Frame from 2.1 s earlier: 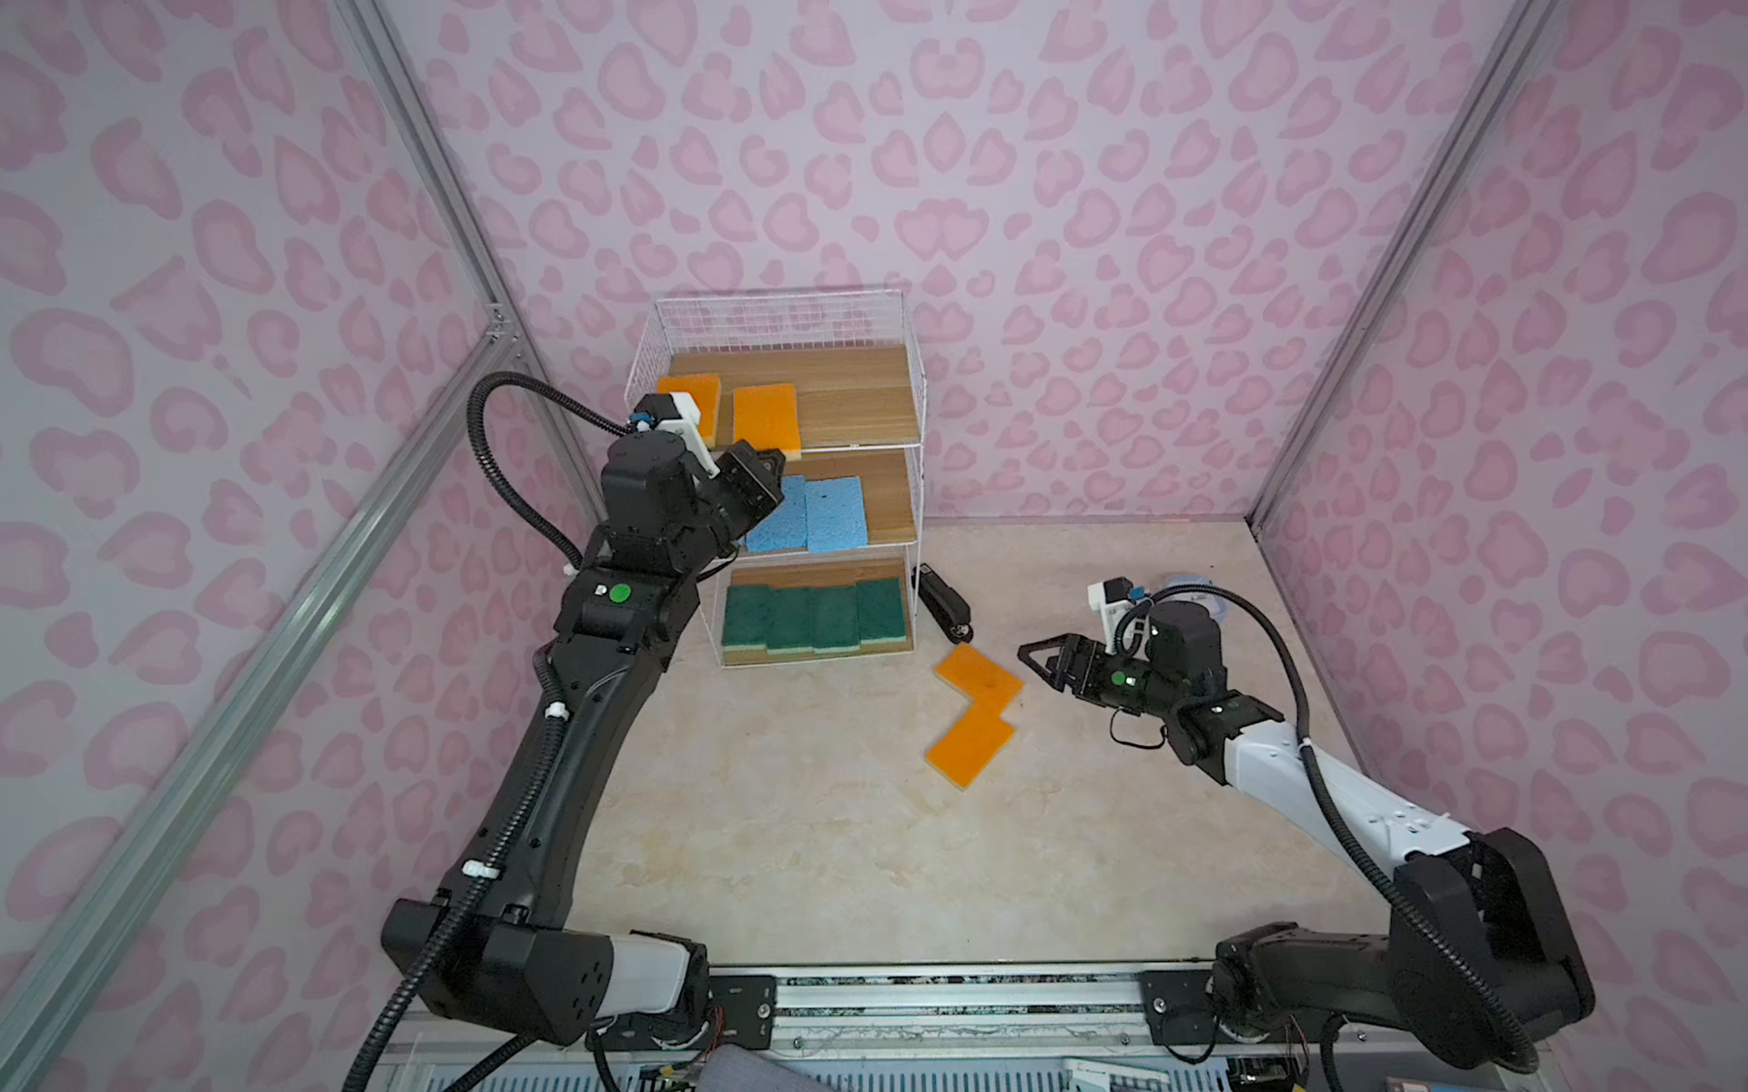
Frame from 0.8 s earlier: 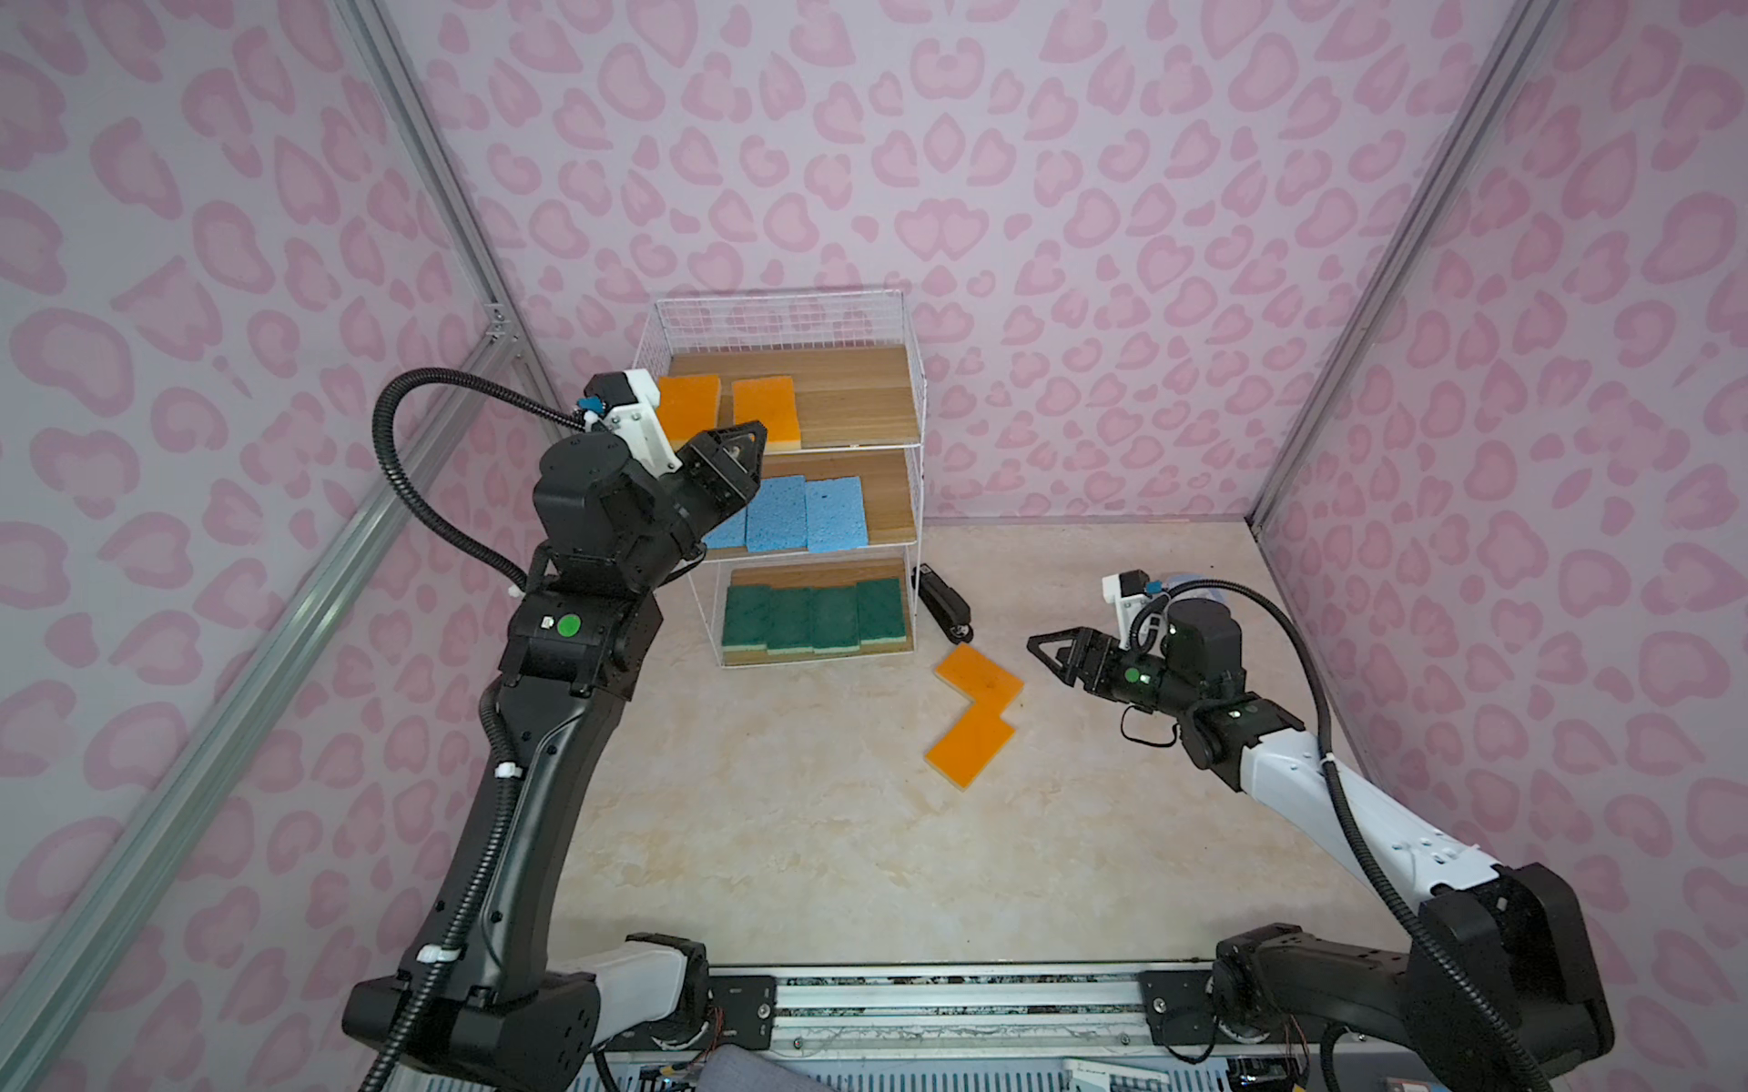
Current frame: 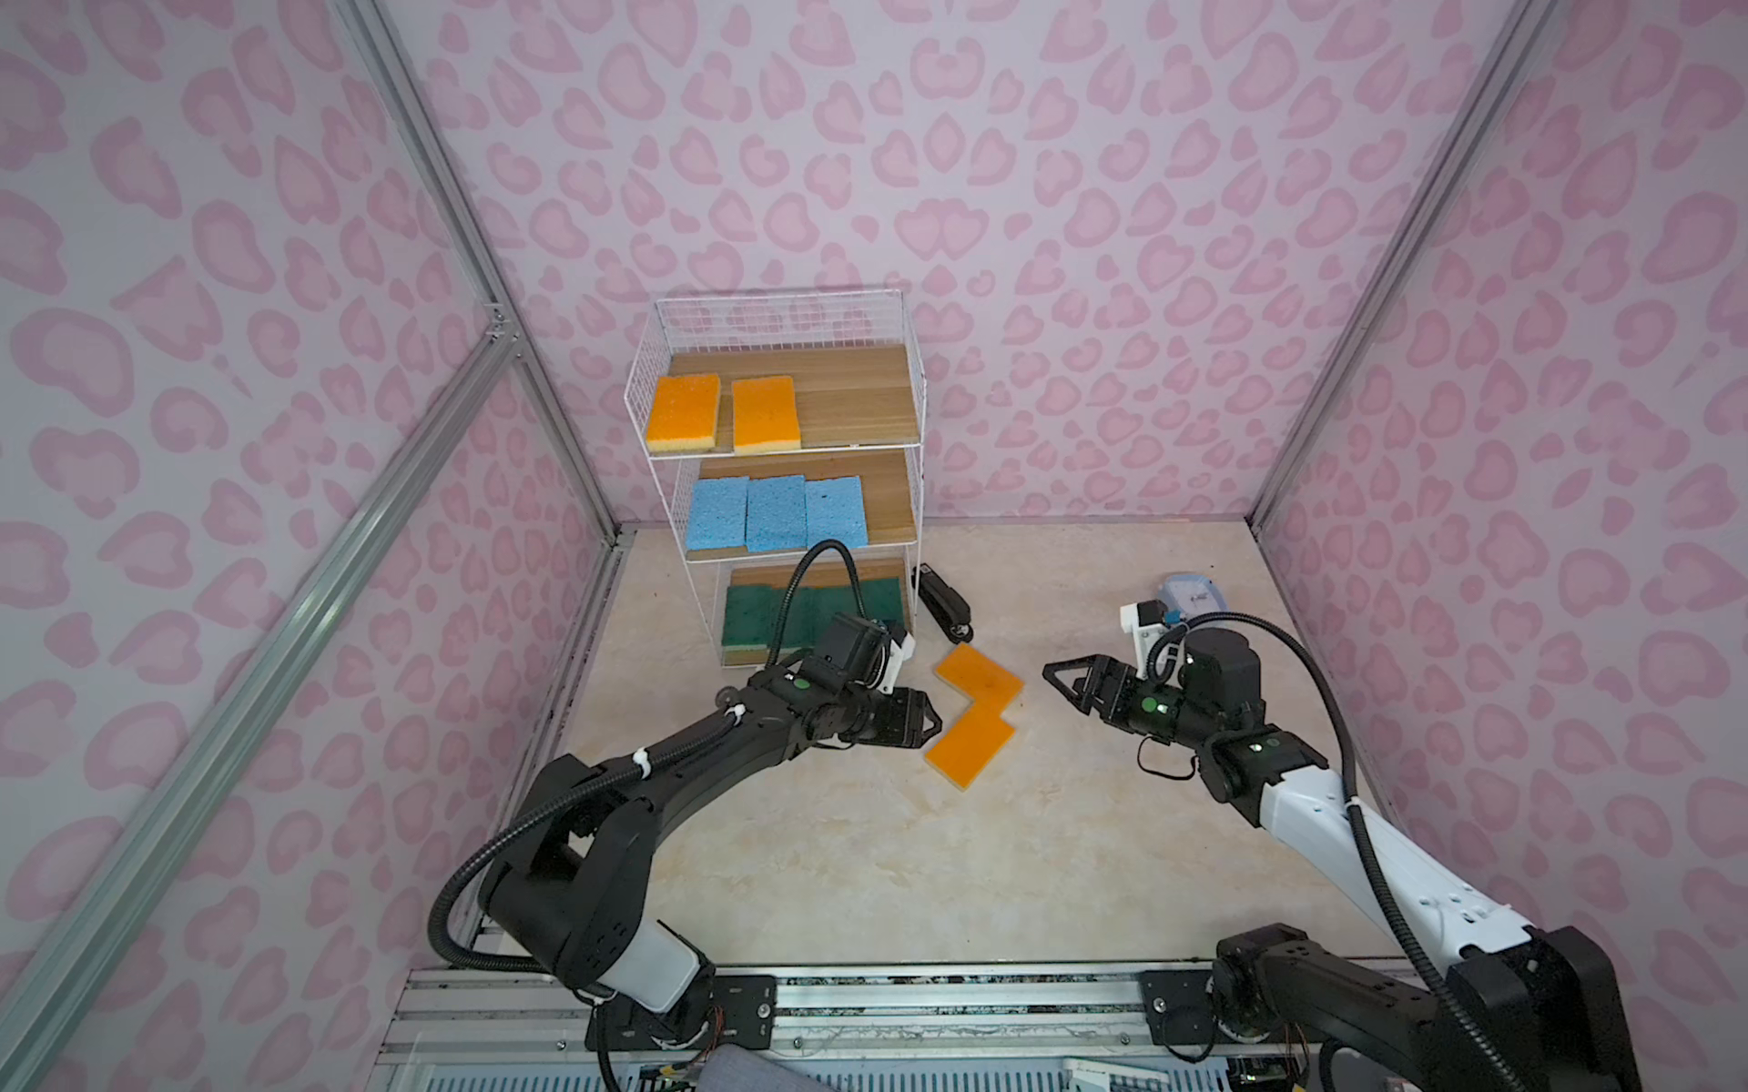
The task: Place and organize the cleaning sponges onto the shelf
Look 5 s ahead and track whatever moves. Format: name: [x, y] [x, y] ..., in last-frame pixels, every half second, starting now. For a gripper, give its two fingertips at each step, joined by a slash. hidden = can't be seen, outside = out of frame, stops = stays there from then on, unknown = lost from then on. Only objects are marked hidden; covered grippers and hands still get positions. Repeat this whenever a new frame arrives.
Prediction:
orange sponge: [970, 743] [970, 743] [970, 734] [952, 696] [922, 642] [908, 618] [900, 557] [867, 474] [832, 403] stops
robot's left gripper: [907, 724]/[940, 726] [938, 738]/[970, 745] [959, 737]/[961, 737] [934, 676]/[936, 676] [892, 636]/[895, 635] [888, 631]/[890, 630] [827, 661]/[881, 638] [780, 735]/[838, 713] [782, 761]/[839, 741] stops
robot's right gripper: [1046, 670]/[1073, 684] [1067, 677]/[1096, 693] [1069, 680]/[1099, 696] [1025, 690]/[1050, 697] [951, 679]/[968, 674] [929, 658]/[936, 658] [929, 611]/[930, 610] [895, 519]/[896, 519] [851, 446]/[852, 446] [848, 427]/[849, 427] [836, 427]/[844, 429]

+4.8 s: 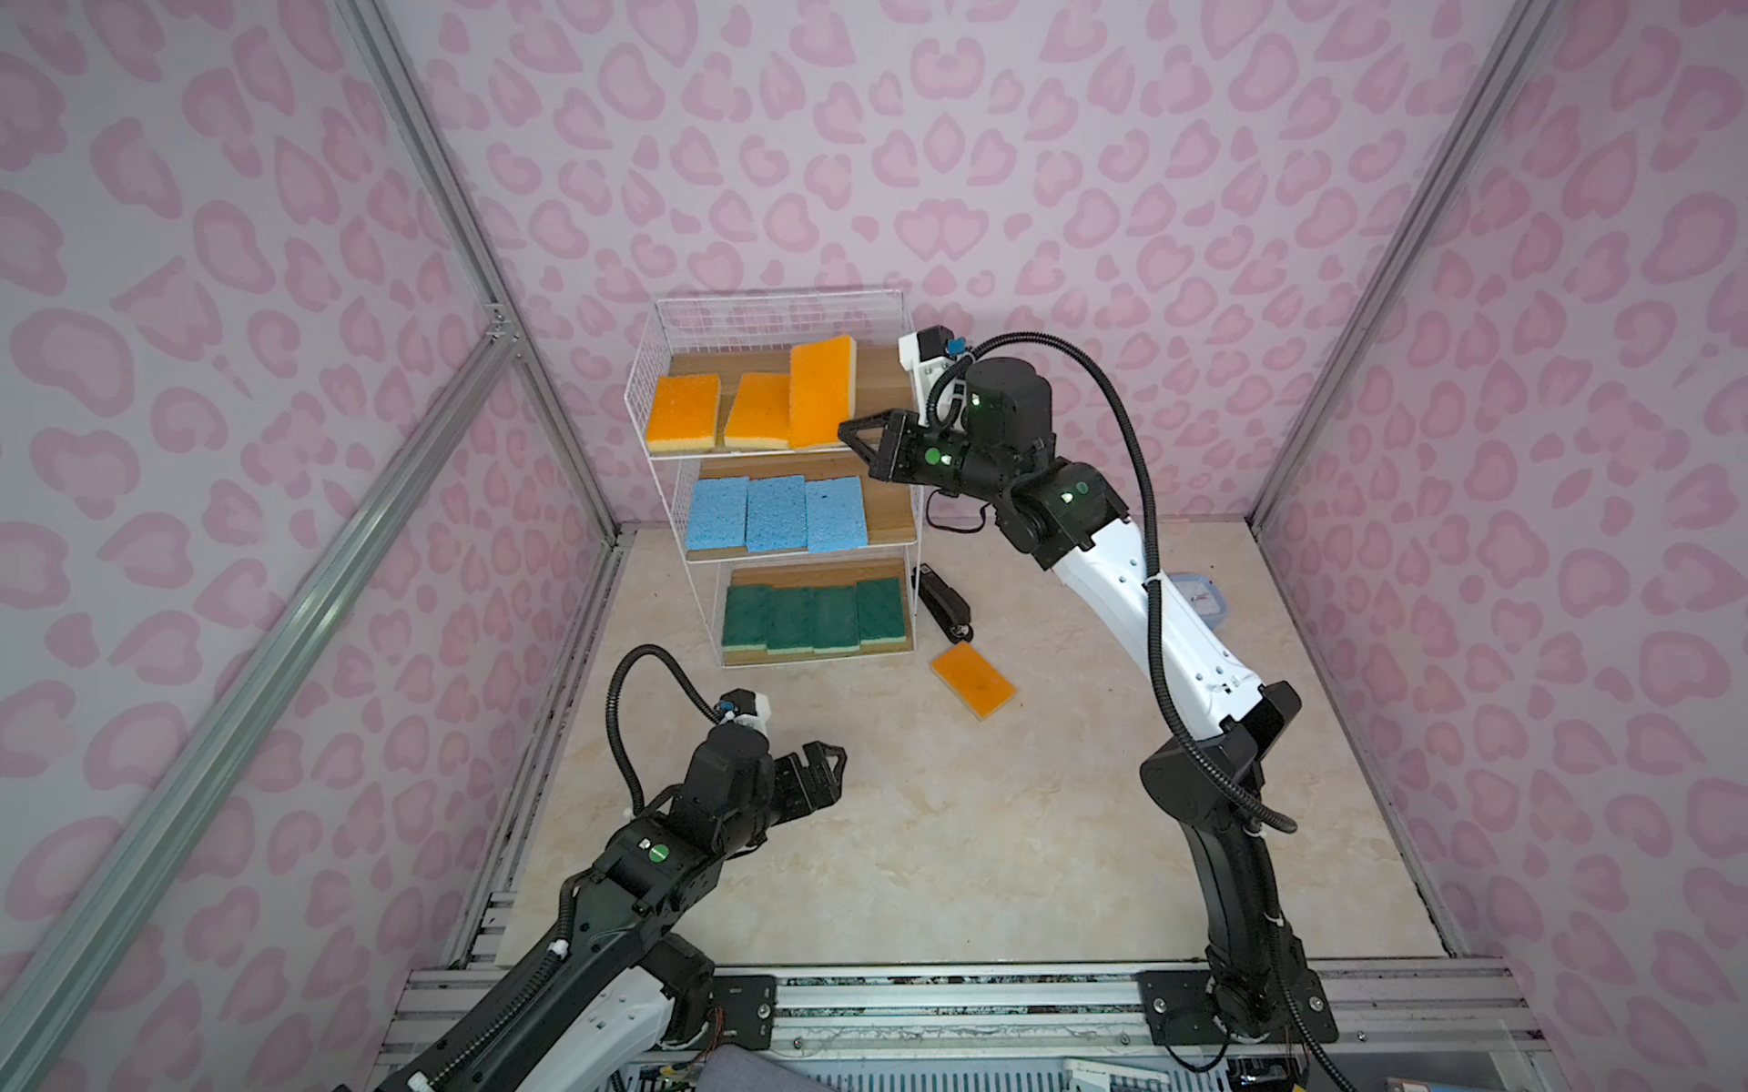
robot's right gripper: [840, 429]/[842, 429] [828, 426]/[852, 432] [832, 436]/[869, 443] [832, 433]/[861, 440] [837, 434]/[850, 438] [849, 436]/[851, 437] [852, 416]/[853, 417] [846, 419]/[847, 419] [834, 419]/[838, 421] [825, 414]/[857, 427] [861, 488]/[898, 495]

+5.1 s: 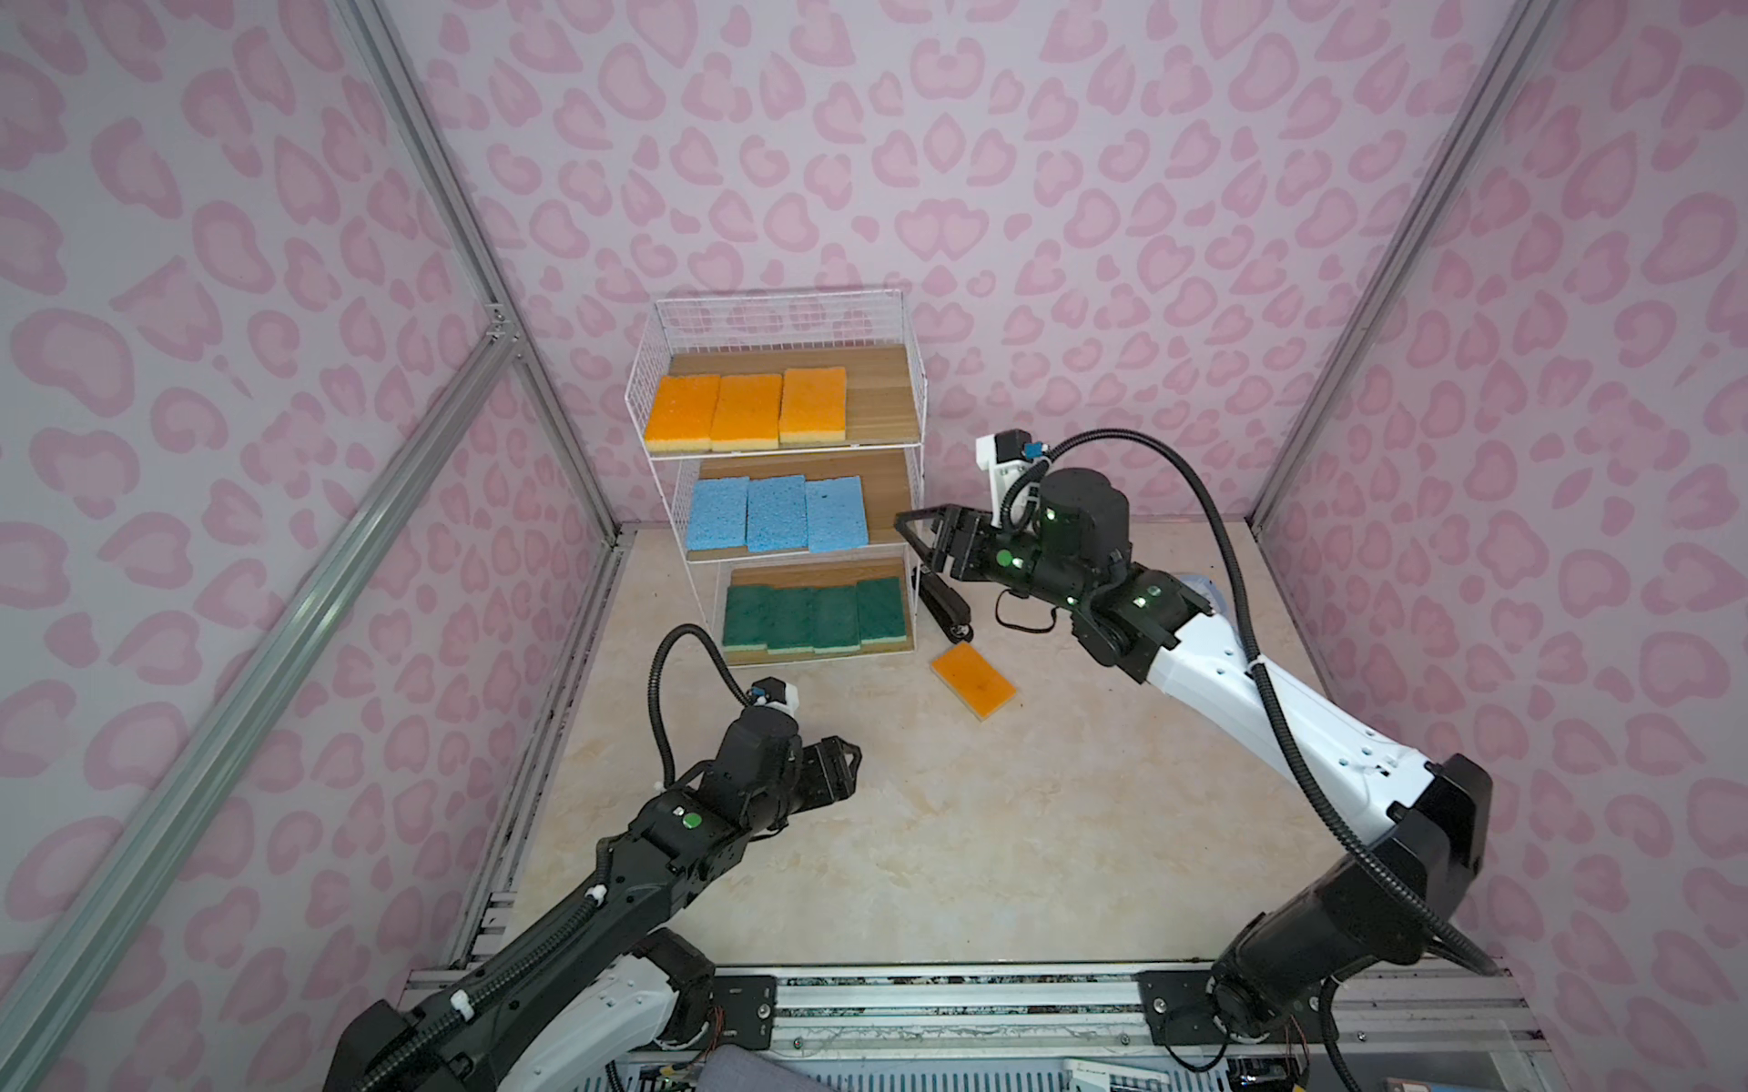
orange sponge: [975, 680] [975, 680] [974, 679] [971, 676] [980, 668] [1007, 649] [1013, 603] [961, 605] [920, 603] [882, 557] [879, 530]
robot's left gripper: [812, 765]/[859, 752] [825, 746]/[886, 730] [814, 755]/[874, 738] [825, 712]/[886, 701] [842, 673]/[903, 666] [856, 654]/[915, 651] [869, 652]/[924, 655] [890, 642]/[931, 643] [910, 615]/[916, 615] [876, 570]/[878, 569] [873, 542]/[875, 541]
robot's right gripper: [899, 519]/[934, 524] [1028, 632]/[1058, 643] [996, 660]/[1025, 669] [990, 672]/[1006, 678] [1001, 673]/[1002, 673] [1035, 659]/[1036, 659] [1049, 601]/[1050, 602] [985, 616]/[986, 616] [948, 612]/[950, 612] [946, 594]/[962, 595] [932, 560]/[936, 566]

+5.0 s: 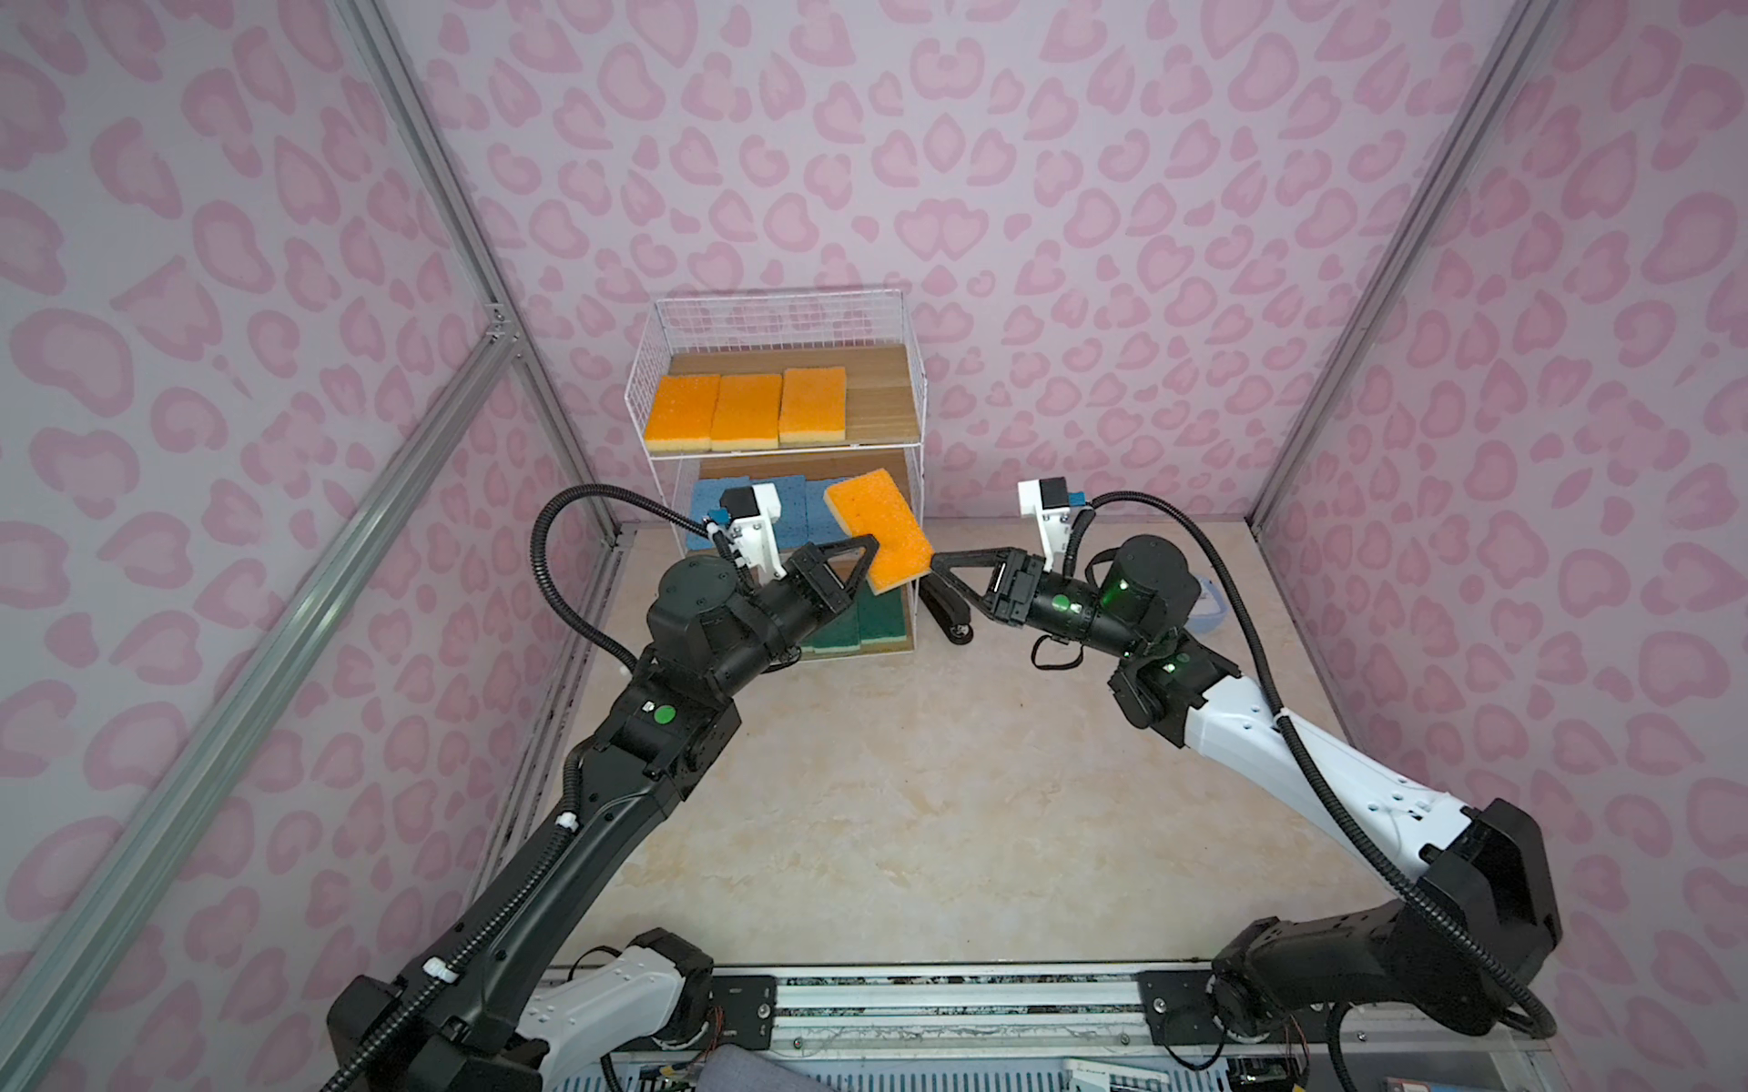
orange sponge: [879, 530] [879, 524] [888, 467] [884, 431] [882, 409] stops
robot's left gripper: [873, 542]/[875, 541] [874, 537]/[876, 534] [817, 585]/[862, 567] [785, 670]/[839, 652] [779, 690]/[834, 675] [777, 696]/[832, 681] stops
robot's right gripper: [932, 560]/[936, 566] [927, 547]/[927, 547] [933, 494]/[933, 494] [919, 446]/[921, 446] [900, 427]/[902, 427] [895, 415]/[902, 416] [880, 429]/[930, 441] [901, 451]/[903, 452] [871, 438]/[873, 438] [878, 430]/[880, 431] [857, 438]/[898, 444]

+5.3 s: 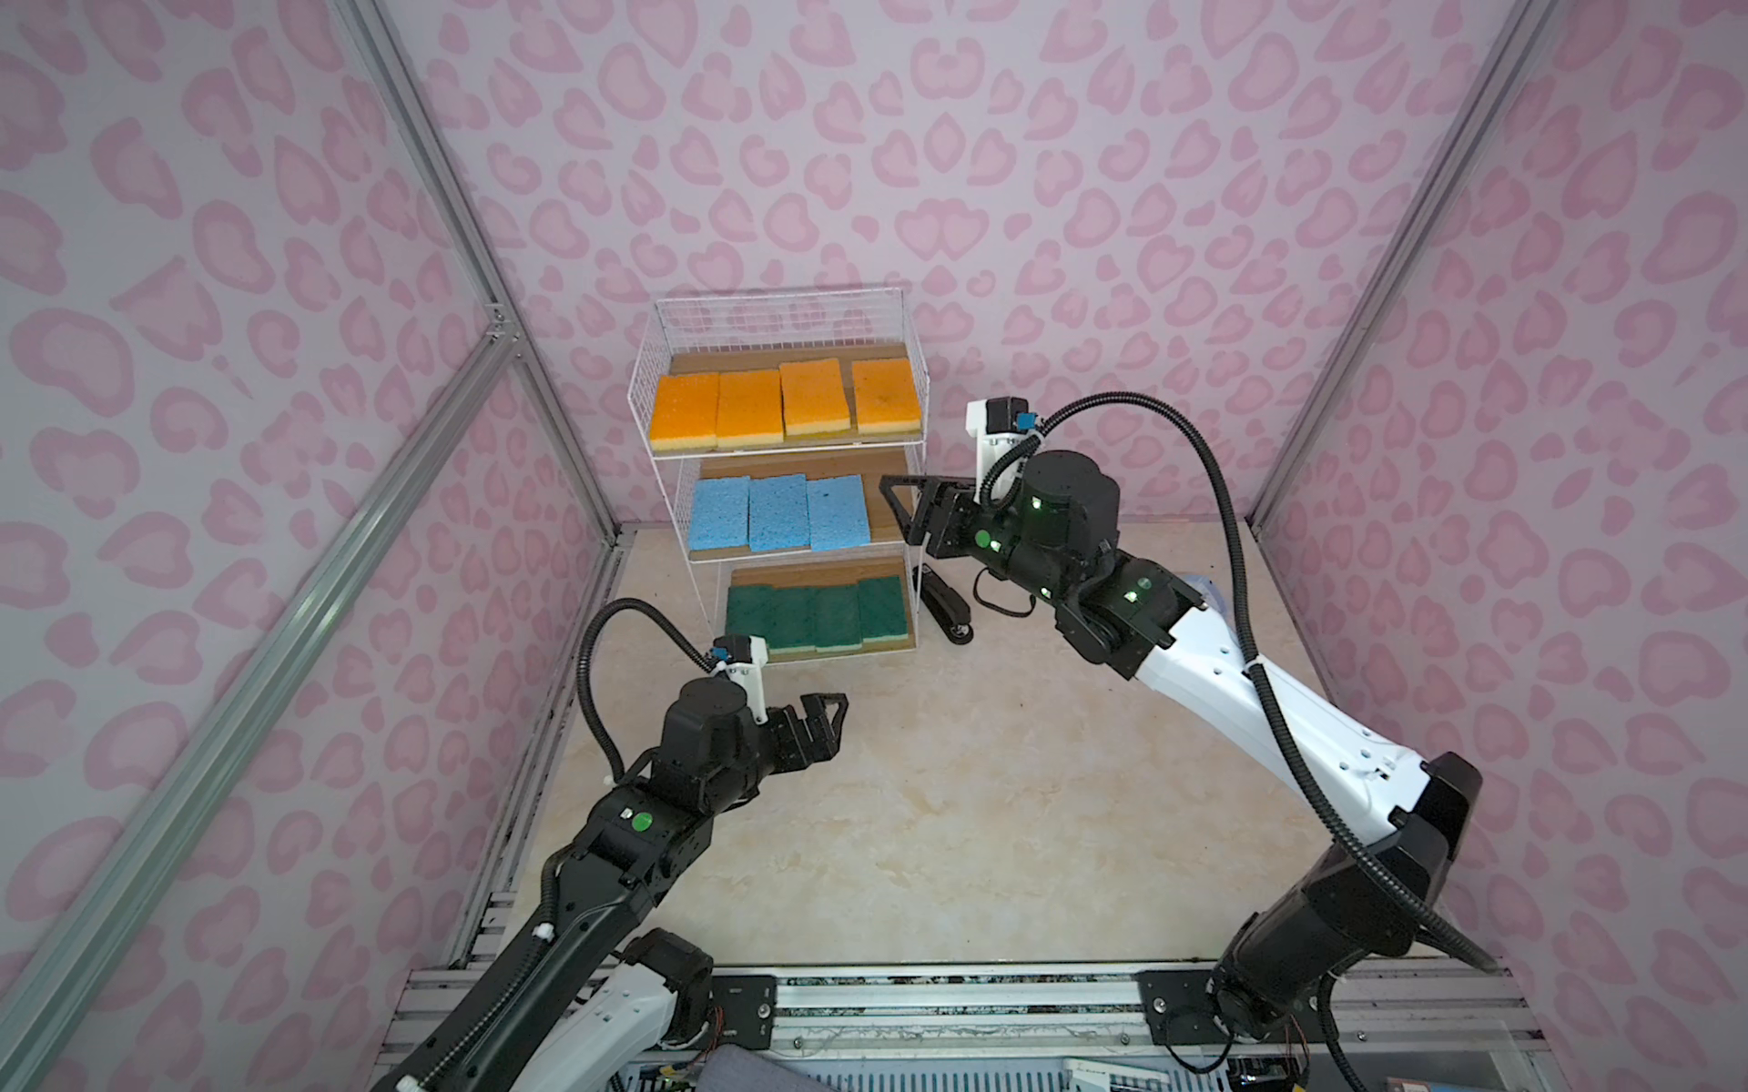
robot's left gripper: [784, 712]/[844, 700] [780, 677]/[845, 668] [698, 680]/[773, 662] [658, 696]/[729, 679] [659, 675]/[727, 661] [657, 692]/[725, 678] [665, 669]/[732, 661] stops
robot's right gripper: [884, 482]/[927, 483] [1037, 585]/[1095, 588] [1110, 669]/[1181, 673] [1144, 685]/[1219, 691] [1173, 669]/[1247, 685] [1162, 696]/[1236, 707] [1177, 640]/[1251, 656] [1167, 658]/[1238, 672] stops

